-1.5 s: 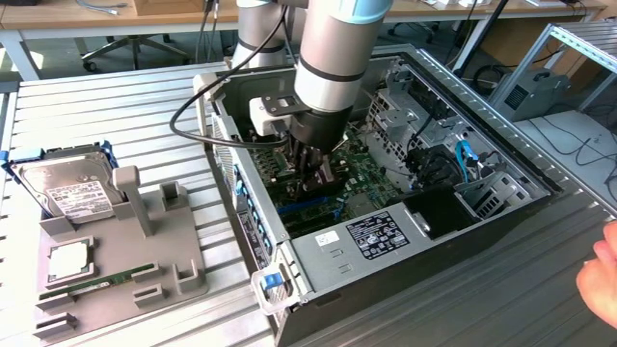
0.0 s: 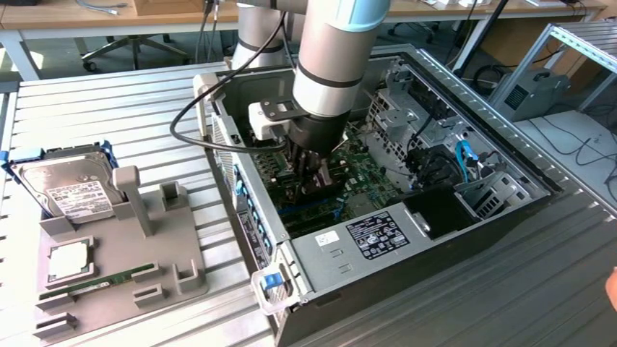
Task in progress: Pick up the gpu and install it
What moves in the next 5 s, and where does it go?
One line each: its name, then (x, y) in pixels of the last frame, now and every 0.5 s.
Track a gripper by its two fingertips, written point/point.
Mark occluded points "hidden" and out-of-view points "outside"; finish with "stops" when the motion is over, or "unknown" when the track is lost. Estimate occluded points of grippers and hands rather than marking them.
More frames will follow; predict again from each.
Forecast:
gripper: (346, 184)/(349, 192) (346, 186)/(349, 193) (346, 186)/(349, 193) (344, 183)/(350, 196) (344, 182)/(350, 196) (345, 179)/(351, 193) (346, 175)/(352, 189) (347, 171)/(353, 185) (348, 172)/(353, 182) (357, 175)/(357, 176) (367, 173)/(368, 174)

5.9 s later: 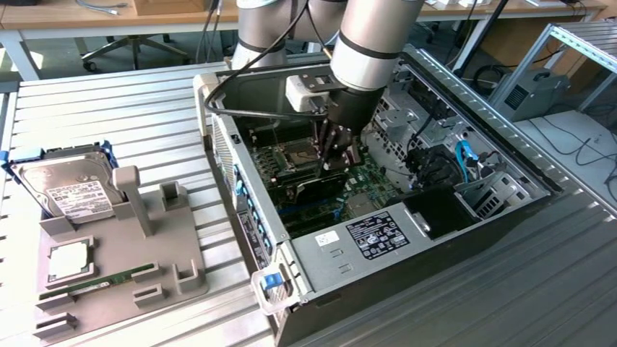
gripper: (371, 173)/(371, 173) (371, 173)/(371, 173) (366, 173)/(367, 174) (352, 176)/(352, 176) (338, 179)/(338, 179) (334, 182)/(335, 182) (334, 182)/(334, 183) (334, 181)/(334, 181) (336, 175)/(336, 175) (345, 173)/(345, 173) (359, 170)/(359, 171)

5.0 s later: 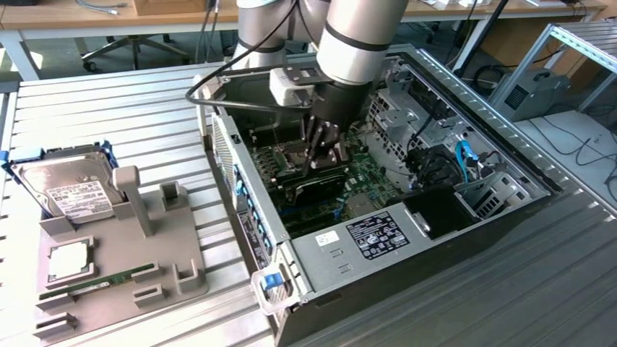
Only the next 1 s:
gripper: (359, 170)/(359, 171) (369, 168)/(369, 169) (374, 168)/(374, 168)

